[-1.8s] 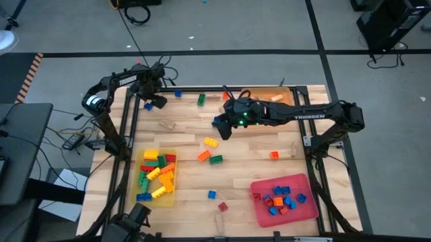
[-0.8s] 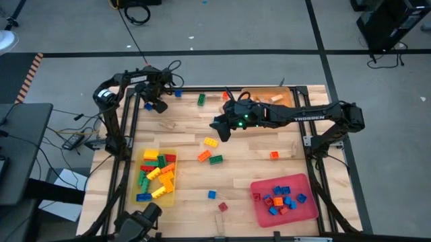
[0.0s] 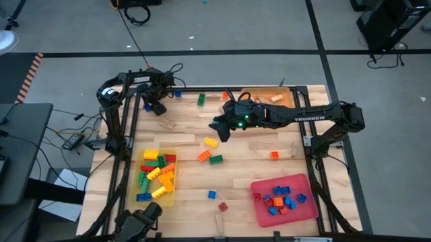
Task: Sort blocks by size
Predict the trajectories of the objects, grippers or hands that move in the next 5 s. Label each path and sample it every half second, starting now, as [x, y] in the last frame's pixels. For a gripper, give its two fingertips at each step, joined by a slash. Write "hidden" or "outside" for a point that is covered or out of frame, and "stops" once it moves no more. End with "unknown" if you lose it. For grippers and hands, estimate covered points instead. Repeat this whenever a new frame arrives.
small blue cube: [147, 107] [144, 104] hidden hidden hidden [223, 159] [223, 160] [223, 160] [223, 160] [229, 154] [235, 149]
robot's left gripper: [146, 106]/[149, 110] [143, 103]/[148, 107] [152, 115]/[157, 118] [190, 140]/[195, 143] [217, 155]/[220, 158] [224, 156]/[227, 159] [224, 157]/[227, 160] [224, 157]/[227, 160] [224, 151]/[227, 157] [222, 144]/[225, 150] [179, 124]/[186, 131]
robot's right gripper: [209, 126]/[213, 120] [215, 129]/[220, 124] [236, 128]/[242, 121] [255, 147]/[259, 141] [243, 156]/[244, 146] [235, 166]/[236, 150] [220, 170]/[220, 154] [219, 165]/[219, 157] [219, 166]/[219, 157] [223, 157]/[224, 149] [230, 151]/[232, 144]

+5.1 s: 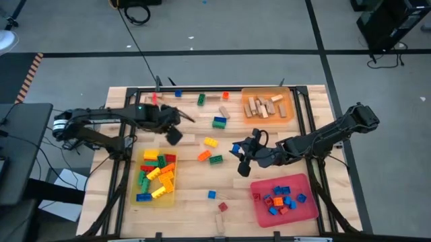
small blue cube: [236, 149] [236, 148] [236, 148] [236, 148] [240, 156] [245, 157] hidden hidden hidden hidden [284, 190]
yellow tray of large bricks: [154, 177] [154, 177] [154, 187] stops
robot's left gripper: [168, 125]/[175, 132] [153, 139]/[160, 146] [152, 146]/[159, 154] [161, 129]/[166, 137] [163, 125]/[167, 133] [175, 123]/[179, 133] [179, 122]/[183, 132] [181, 120]/[185, 130] [181, 119]/[186, 129] [186, 117]/[190, 127] [186, 116]/[191, 127]
robot's right gripper: [230, 151]/[233, 144] [230, 151]/[233, 144] [229, 151]/[232, 144] [229, 151]/[232, 144] [234, 159]/[237, 154] [237, 160]/[240, 154] [259, 177]/[264, 174] [285, 184]/[291, 181] [283, 188]/[291, 185] [285, 187]/[295, 183] [282, 162]/[291, 158]

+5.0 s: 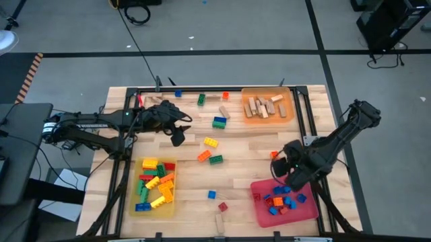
small orange cube: [274, 155] hidden hidden hidden hidden hidden hidden hidden hidden [265, 188] [265, 188]
robot's left gripper: [186, 116]/[191, 127] [186, 117]/[191, 127] [186, 117]/[191, 127] [186, 117]/[191, 127] [188, 116]/[193, 126] [188, 115]/[193, 125] [188, 115]/[193, 125] [188, 115]/[193, 125] [188, 116]/[193, 125] [177, 120]/[182, 128] [174, 123]/[172, 131]
robot's right gripper: [282, 162]/[291, 158] [277, 152]/[288, 151] [274, 152]/[287, 149] [269, 157]/[281, 155] [271, 156]/[277, 155] [270, 164]/[275, 161] [284, 191]/[290, 188] [270, 188]/[276, 185] [265, 192]/[278, 185] [268, 183]/[281, 176] [267, 176]/[279, 170]

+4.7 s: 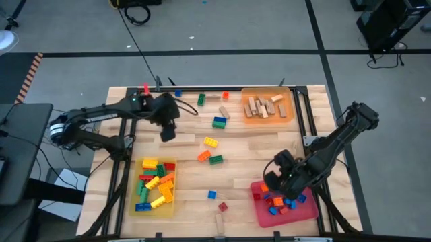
wooden block: hidden hidden hidden hidden hidden hidden [224, 134] [232, 133] [238, 130] [239, 126] [241, 119]
robot's left gripper: [175, 119]/[177, 128] [173, 123]/[170, 131] [170, 123]/[167, 130] [169, 126]/[168, 129] [170, 126]/[170, 128] [194, 130]/[194, 132] [219, 133]/[219, 135] [233, 132]/[233, 134] [239, 126]/[239, 128] [240, 122]/[240, 126] [238, 114]/[239, 121]
robot's right gripper: [268, 178]/[280, 171] [267, 177]/[279, 170] [266, 176]/[278, 170] [266, 176]/[278, 170] [266, 174]/[277, 168] [262, 164]/[271, 159] [247, 156]/[256, 149] [235, 145]/[239, 138] [233, 137]/[237, 131] [234, 132]/[235, 130] [235, 126]/[236, 125]

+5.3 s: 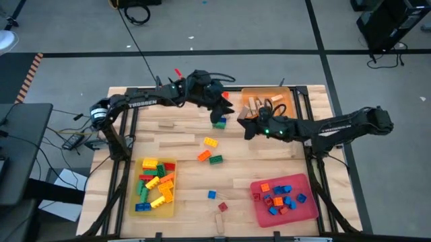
wooden block: [243, 114] hidden hidden hidden hidden [273, 103] stops
robot's left gripper: [232, 106]/[234, 112] [220, 95]/[223, 102] [210, 106]/[214, 111] [211, 114]/[216, 120] [209, 121]/[213, 128] [206, 131]/[209, 137] [203, 143]/[206, 148] [203, 145]/[209, 153] [204, 150]/[211, 158] [201, 153]/[207, 162] [200, 154]/[205, 163]
robot's right gripper: [237, 120]/[239, 119] [260, 109]/[262, 109] [272, 113]/[274, 113] [272, 110]/[275, 110] [272, 105]/[280, 103] [276, 109]/[283, 107] [269, 132]/[276, 129] [266, 151]/[273, 147] [270, 155]/[277, 150] stops

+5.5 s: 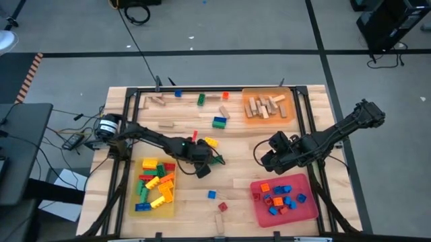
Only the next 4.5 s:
long orange brick: hidden hidden [163, 178] [155, 186] hidden hidden [152, 195] stops
robot's left gripper: [201, 157]/[204, 162] [183, 164]/[187, 168] [155, 184]/[160, 188] [146, 189]/[154, 195] [152, 184]/[158, 193] [164, 164]/[167, 175] [181, 144]/[184, 155] [172, 129]/[176, 138] [173, 127]/[177, 136] [172, 124]/[177, 132]
robot's right gripper: [268, 154]/[274, 150] [267, 153]/[274, 148] [266, 153]/[272, 148] [263, 154]/[269, 149] [261, 155]/[267, 150] [253, 149]/[259, 145] [215, 121]/[222, 113] [207, 93]/[217, 84] [217, 90]/[226, 86] [216, 99]/[224, 95]

